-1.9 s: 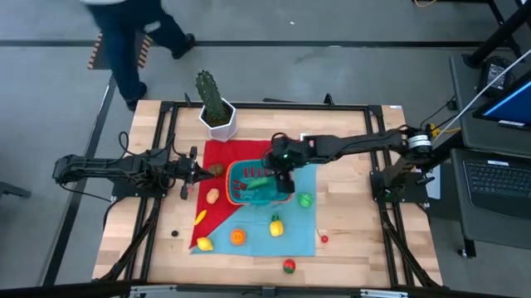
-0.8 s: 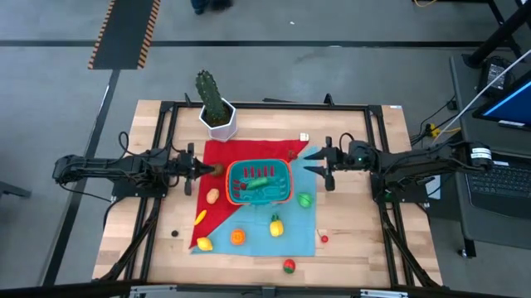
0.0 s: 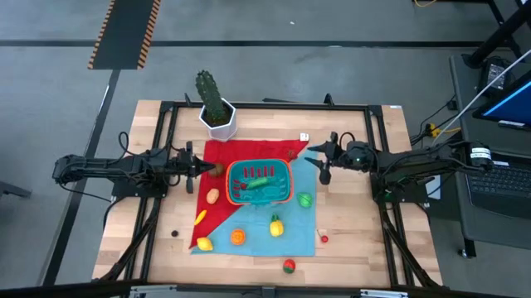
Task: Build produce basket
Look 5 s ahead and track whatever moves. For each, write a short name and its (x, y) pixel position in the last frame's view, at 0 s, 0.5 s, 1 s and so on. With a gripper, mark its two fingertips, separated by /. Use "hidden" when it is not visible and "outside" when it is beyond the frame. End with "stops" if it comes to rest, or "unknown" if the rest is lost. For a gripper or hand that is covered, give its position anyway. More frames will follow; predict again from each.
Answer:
small red strawberry: (292, 155) (292, 155) (292, 155) (292, 155) (292, 155) (293, 153) (295, 151) (301, 150) (308, 149) (308, 154) (304, 162)
robot's right gripper: (305, 158)/(308, 149) (299, 153)/(302, 142) (294, 159)/(296, 150) (292, 160)/(294, 150) (290, 161)/(292, 151) (291, 158)/(292, 152) (291, 153)/(292, 148) (296, 145)/(298, 139) (308, 149)/(309, 143) (305, 156)/(307, 151) (303, 163)/(303, 157)

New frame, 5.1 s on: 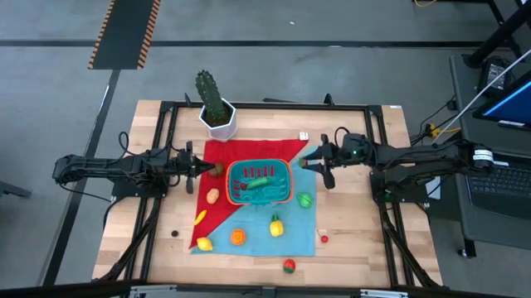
small red strawberry: (303, 163) (303, 165) (304, 167) (292, 168) (277, 170) (273, 172) (269, 174) (265, 178) (263, 182) (267, 185) (270, 188)
robot's right gripper: (302, 167)/(302, 160) (301, 173)/(300, 166) (305, 171)/(304, 165) (294, 171)/(293, 165) (278, 174)/(277, 167) (271, 177)/(269, 170) (269, 178)/(267, 171) (264, 183)/(262, 177) (264, 188)/(262, 182) (264, 188)/(261, 180) (262, 186)/(260, 178)

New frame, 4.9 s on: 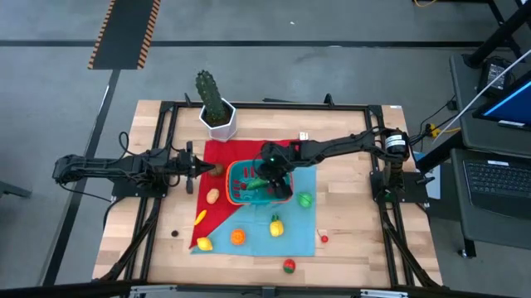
robot's right gripper: (264, 188)/(261, 179) (262, 179)/(259, 171) (275, 176)/(273, 167) (296, 186)/(293, 177) (296, 186)/(293, 177) (296, 186)/(293, 177) (295, 184)/(292, 173) (295, 186)/(292, 170) (294, 184)/(290, 168) (298, 181)/(297, 165) (305, 193)/(307, 179)

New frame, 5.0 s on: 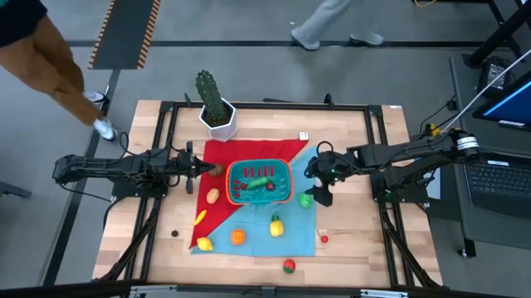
green toy cabbage: (304, 199) (304, 199) (304, 199) (304, 199) (304, 198) (304, 191) (304, 177) (303, 172) (298, 171) (284, 171) (270, 172)
robot's right gripper: (305, 193)/(307, 179) (304, 202)/(306, 187) (304, 206)/(307, 192) (302, 209)/(305, 195) (302, 209)/(305, 196) (304, 206)/(307, 196) (301, 186)/(303, 175) (295, 177)/(296, 166) (295, 175)/(296, 164) (282, 176)/(282, 164) (266, 181)/(263, 169)

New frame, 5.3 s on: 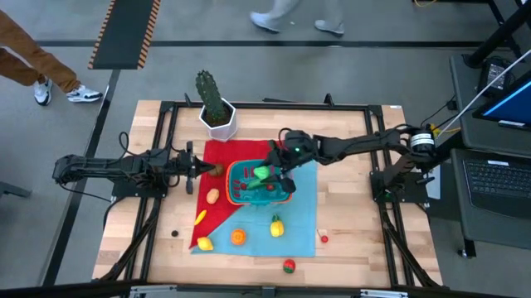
green toy cabbage: (261, 172) (258, 173) (256, 179) (255, 184) (249, 194) stops
robot's right gripper: (260, 182)/(257, 170) (259, 181)/(255, 170) (256, 188)/(252, 177) (257, 192)/(253, 178) (255, 186)/(251, 172) (280, 174)/(279, 168) (306, 180)/(306, 176) (321, 206)/(321, 205) (327, 216)/(327, 215) (331, 210)/(331, 208) (329, 217)/(330, 205)

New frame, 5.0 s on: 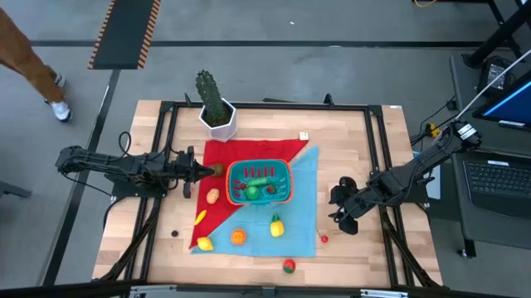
red cherry with stem: (324, 238) (324, 238) (324, 239) (323, 239) hidden hidden hidden hidden hidden hidden (319, 209)
robot's right gripper: (329, 217)/(330, 205) (327, 228)/(326, 217) (328, 244)/(328, 236) (326, 246)/(326, 237) (323, 247)/(323, 238) (319, 246)/(320, 237) (319, 244)/(320, 236) (321, 242)/(321, 237) (319, 238)/(319, 232) (320, 222)/(321, 216) (314, 213)/(314, 207)

